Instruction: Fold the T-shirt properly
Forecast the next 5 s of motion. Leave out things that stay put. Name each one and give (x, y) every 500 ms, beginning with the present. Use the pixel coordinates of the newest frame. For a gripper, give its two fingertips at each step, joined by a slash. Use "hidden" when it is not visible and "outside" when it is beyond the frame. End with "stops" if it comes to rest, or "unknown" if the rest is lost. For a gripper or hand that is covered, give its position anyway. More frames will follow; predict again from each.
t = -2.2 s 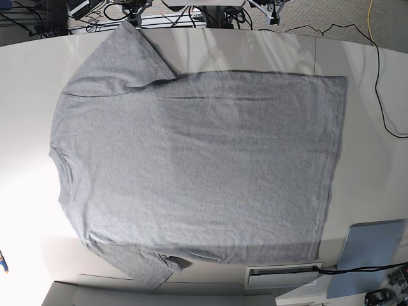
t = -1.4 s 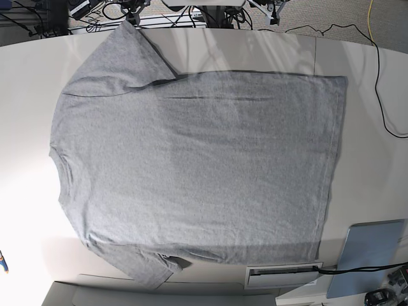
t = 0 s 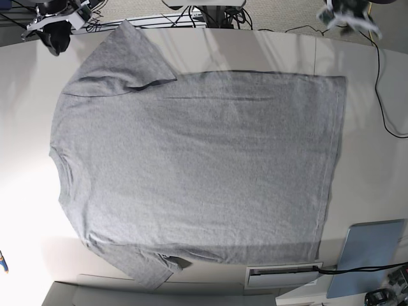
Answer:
grey T-shirt: (190, 162) (190, 162) (190, 162) (190, 162) (190, 162) (190, 162) (190, 162) (190, 163) (189, 158) (191, 147) (193, 136)
robot's left gripper: (343, 41)/(334, 32) (332, 76)/(323, 62) (334, 81)/(325, 68) (329, 96)/(322, 83) (330, 86)/(328, 82) (327, 84)/(327, 82) (327, 84)/(326, 83) (327, 84)/(326, 83) (326, 79)/(325, 78) (327, 56)/(326, 55) (336, 48)/(335, 47)
robot's right gripper: (59, 44)/(53, 49) (70, 48)/(65, 55) (74, 51)/(68, 63) (74, 50)/(66, 67) (74, 53)/(66, 70) (72, 50)/(68, 67) (87, 57)/(85, 73) (98, 72)/(96, 84) (87, 64)/(87, 65) (76, 49)/(76, 50) (73, 30)/(73, 30)

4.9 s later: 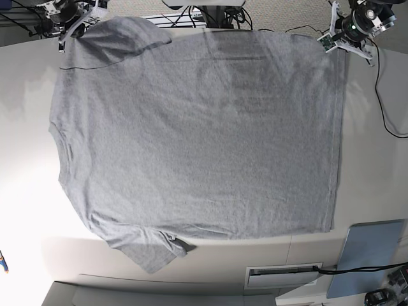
grey T-shirt: (193, 137) (193, 132) (191, 141) (190, 152) (191, 157) (191, 160) (190, 163) (190, 163) (190, 163) (190, 163) (189, 154)
robot's left gripper: (333, 47)/(333, 46) (340, 49)/(339, 47) (348, 76)/(347, 75) (339, 103)/(338, 102) (338, 115)/(337, 115) (331, 130)/(330, 129) (334, 139)/(333, 138) (334, 138)/(333, 137) (352, 139)/(333, 133) (311, 128)/(311, 128) (307, 100)/(306, 100)
robot's right gripper: (73, 33)/(73, 34) (79, 21)/(79, 22) (60, 69)/(60, 70) (67, 105)/(66, 106) (72, 119)/(71, 120) (72, 136)/(71, 137) (70, 137)/(70, 138) (69, 145)/(68, 146) (63, 141)/(51, 150) (74, 123)/(74, 123) (81, 97)/(81, 97)

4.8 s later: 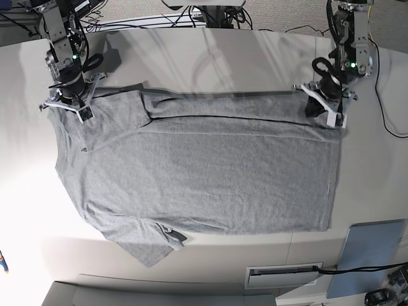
grey T-shirt: (190, 163) (189, 141) (186, 113) stops
robot's left gripper: (310, 114)/(309, 114) (305, 76)/(304, 75) (310, 47)/(309, 46) (325, 86)/(311, 81) (345, 157)/(330, 157) (340, 179)/(327, 181) (329, 175)/(318, 177) (317, 173)/(316, 173) stops
robot's right gripper: (82, 107)/(82, 107) (80, 77)/(80, 77) (66, 52)/(66, 52) (53, 87)/(50, 88) (61, 123)/(45, 129) (94, 129)/(79, 134) (98, 133)/(82, 139) (93, 144)/(77, 150) (87, 192)/(74, 193) (109, 191)/(96, 193) (100, 189)/(99, 190)

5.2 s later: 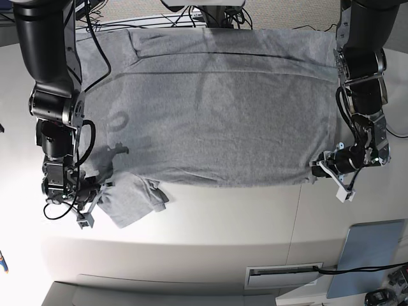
grey T-shirt: (186, 112) (187, 110) (187, 91) (187, 82) (187, 79) (187, 79) (190, 78) (191, 77) (191, 77) (193, 78) (208, 80)
robot's left gripper: (318, 173)/(317, 173) (325, 168)/(324, 168) (325, 130)/(323, 130) (328, 107)/(327, 106) (328, 103)/(327, 103) (328, 103)/(327, 102) (333, 99)/(331, 98) (333, 90)/(331, 89) (346, 87)/(331, 85) (329, 80)/(326, 80) (346, 94)/(343, 94)
robot's right gripper: (98, 192)/(96, 192) (87, 193)/(86, 193) (72, 144)/(70, 145) (68, 95)/(67, 95) (72, 73)/(70, 74) (72, 71)/(67, 74) (75, 72)/(61, 79) (74, 73)/(59, 80) (74, 74)/(60, 80) (74, 74)/(60, 81) (73, 90)/(58, 95)

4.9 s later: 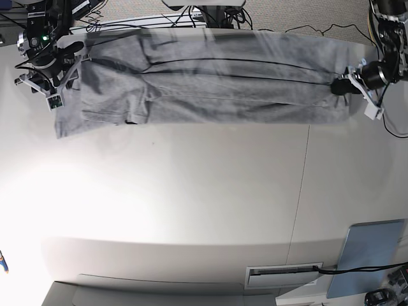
grey T-shirt: (200, 80) (222, 81) (217, 81) (199, 82) (187, 82) stops
robot's left gripper: (339, 91)/(336, 91) (371, 108)/(368, 107) (308, 104)/(304, 103) (242, 95)/(238, 94) (220, 105)/(216, 104) (213, 108)/(207, 107) (207, 108)/(196, 103) (224, 114)/(223, 114) (196, 124)/(195, 123) (185, 127)/(182, 124) (200, 101)/(186, 86)
robot's right gripper: (71, 82)/(56, 87) (108, 94)/(92, 98) (108, 93)/(93, 98) (108, 93)/(93, 98) (108, 93)/(93, 98) (108, 92)/(93, 96) (106, 91)/(91, 95) (79, 97)/(64, 99) (79, 97)/(64, 99) (77, 89)/(61, 91) (92, 87)/(79, 87)

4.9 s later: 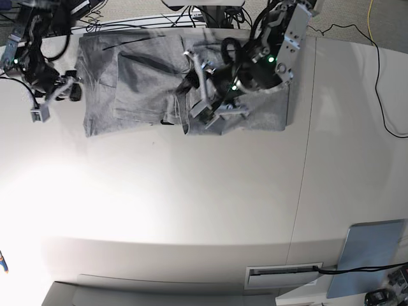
grey T-shirt: (184, 82) (184, 82) (185, 82) (185, 82) (184, 90) (183, 98) (186, 104) (191, 105) (191, 107) (196, 111) (214, 119)
robot's left gripper: (195, 108)/(180, 94) (204, 95)/(190, 80) (204, 95)/(190, 80) (215, 96)/(200, 82) (254, 96)/(237, 87) (232, 93)/(217, 84) (233, 93)/(218, 84) (253, 99)/(237, 92) (217, 88)/(216, 88) (210, 69)/(209, 69) (264, 106)/(263, 105)
robot's right gripper: (85, 92)/(71, 92) (103, 83)/(92, 82) (132, 81)/(122, 81) (121, 85)/(119, 86) (77, 105)/(75, 105) (174, 112)/(172, 113) (220, 108)/(208, 116) (226, 112)/(212, 121) (143, 144)/(141, 144) (147, 156)/(146, 156) (153, 127)/(152, 127)

